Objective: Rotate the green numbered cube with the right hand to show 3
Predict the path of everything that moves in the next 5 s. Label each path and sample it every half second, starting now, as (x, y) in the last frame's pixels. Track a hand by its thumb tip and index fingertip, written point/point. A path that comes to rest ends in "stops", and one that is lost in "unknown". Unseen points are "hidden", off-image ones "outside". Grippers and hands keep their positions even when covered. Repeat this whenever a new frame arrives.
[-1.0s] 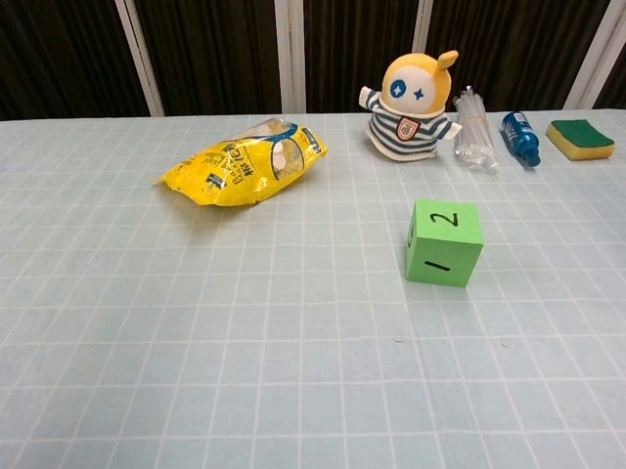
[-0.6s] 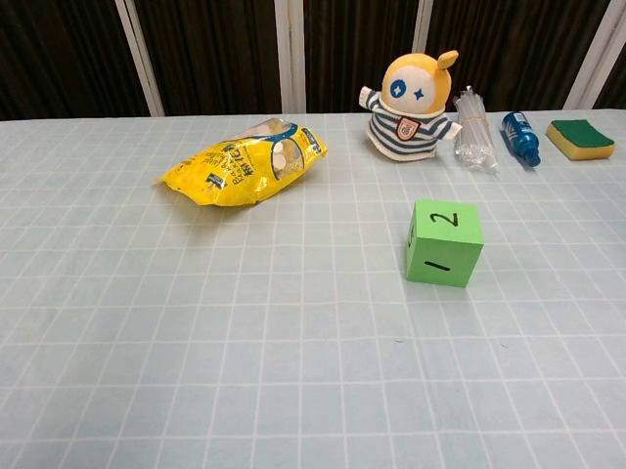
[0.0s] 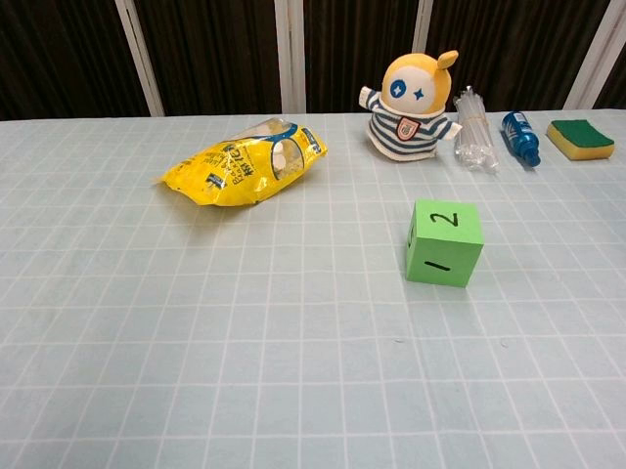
green numbered cube: (444, 242) (444, 242) (444, 242) (444, 242) (444, 242) (444, 242) (444, 242) (444, 242) (456, 244) (471, 246) (492, 246)
right robot hand: outside outside (561, 168)/(500, 135) (466, 204)/(422, 189) (412, 224)/(379, 217) (400, 234)/(374, 229) (412, 239)/(387, 234) (431, 240)/(405, 234) (459, 246)/(430, 241) (492, 255)/(457, 250) (536, 262)/(495, 257)

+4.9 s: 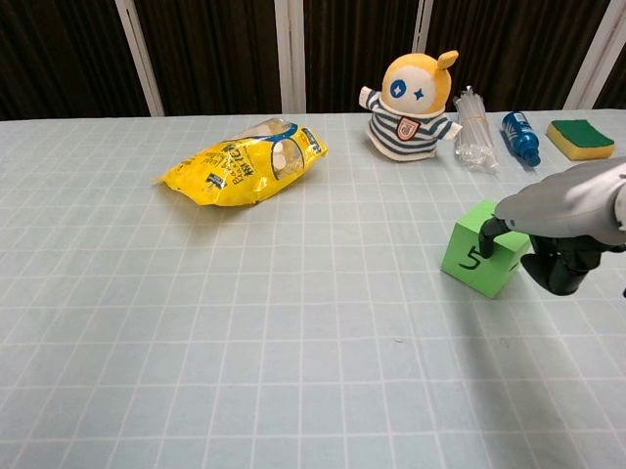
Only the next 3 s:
green numbered cube: (487, 247) (512, 243) (520, 237) (519, 228) (522, 225) stops
right robot hand: (526, 260)/(486, 255) (576, 269)/(532, 263) (603, 260)/(559, 256) (597, 238)/(557, 238) (606, 218)/(568, 220) outside outside

